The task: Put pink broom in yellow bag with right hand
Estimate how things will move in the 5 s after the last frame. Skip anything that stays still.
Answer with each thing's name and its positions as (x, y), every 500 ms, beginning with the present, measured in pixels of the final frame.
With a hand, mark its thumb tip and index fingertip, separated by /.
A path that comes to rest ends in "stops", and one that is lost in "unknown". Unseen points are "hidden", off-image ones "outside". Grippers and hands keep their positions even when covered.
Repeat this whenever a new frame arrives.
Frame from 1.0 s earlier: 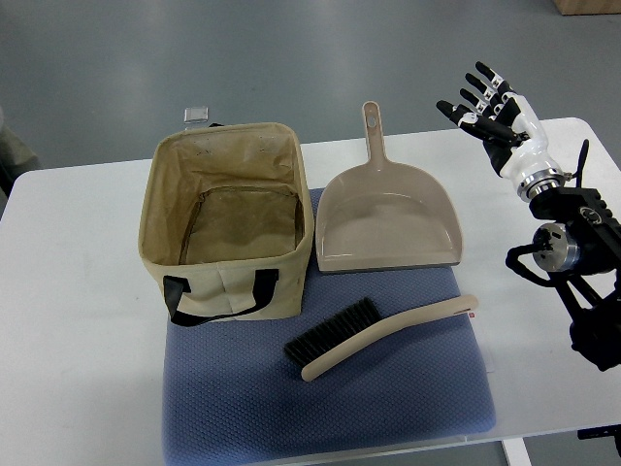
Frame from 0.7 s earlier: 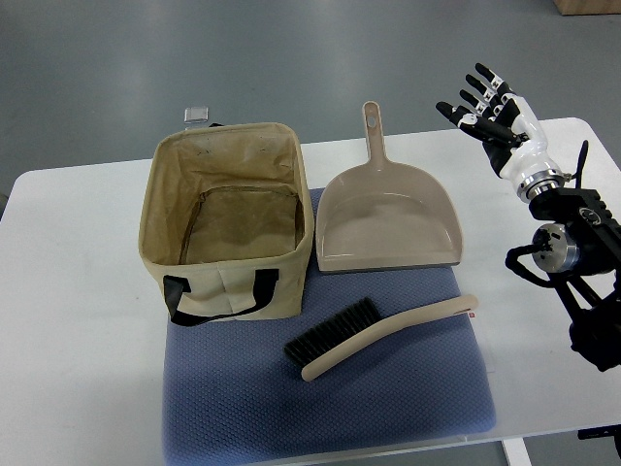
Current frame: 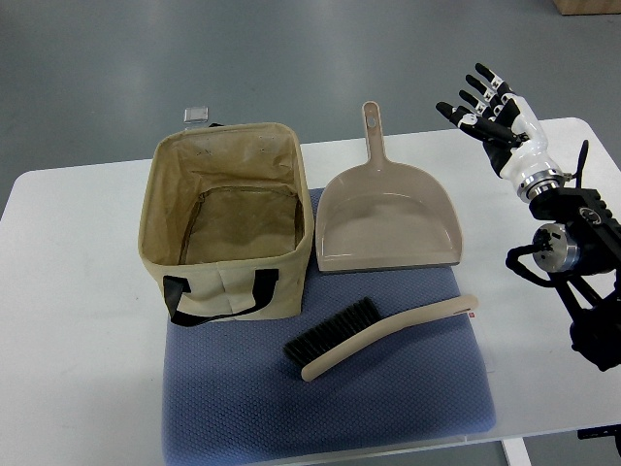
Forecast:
pink hand broom with black bristles: (371, 334) (371, 334) (371, 334) (371, 334) (371, 334) (371, 334) (371, 334) (371, 334) (371, 332) (372, 328) (413, 255)
white and black robot hand: (438, 105)/(476, 65) (436, 105)/(474, 62) (427, 114)/(461, 69) (407, 156)/(430, 94) (405, 237)/(383, 163) (416, 300)/(370, 233) (409, 330)/(365, 285) (410, 332)/(372, 301) (417, 326)/(386, 302) (419, 309)/(400, 294) (462, 241)/(445, 225)

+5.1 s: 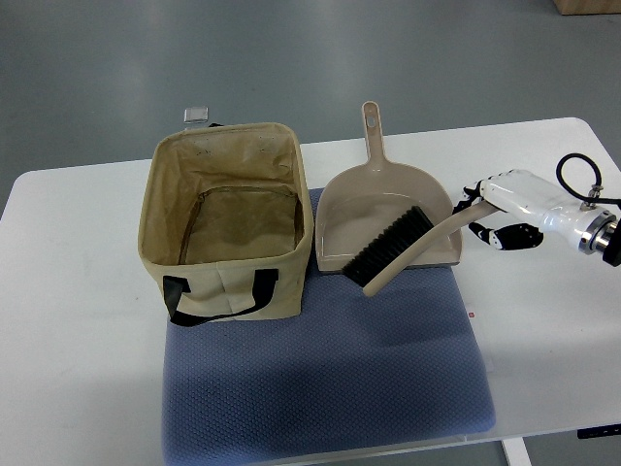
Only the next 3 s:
pink hand broom with black bristles: (422, 239) (490, 99) (336, 64) (284, 164) (252, 192) stops
white and black robot hand: (471, 226)/(455, 210) (547, 89)/(532, 70) (398, 39)/(380, 22) (333, 108)/(300, 77) (359, 96)/(314, 15) (408, 111)/(410, 44) (438, 120)/(468, 61)

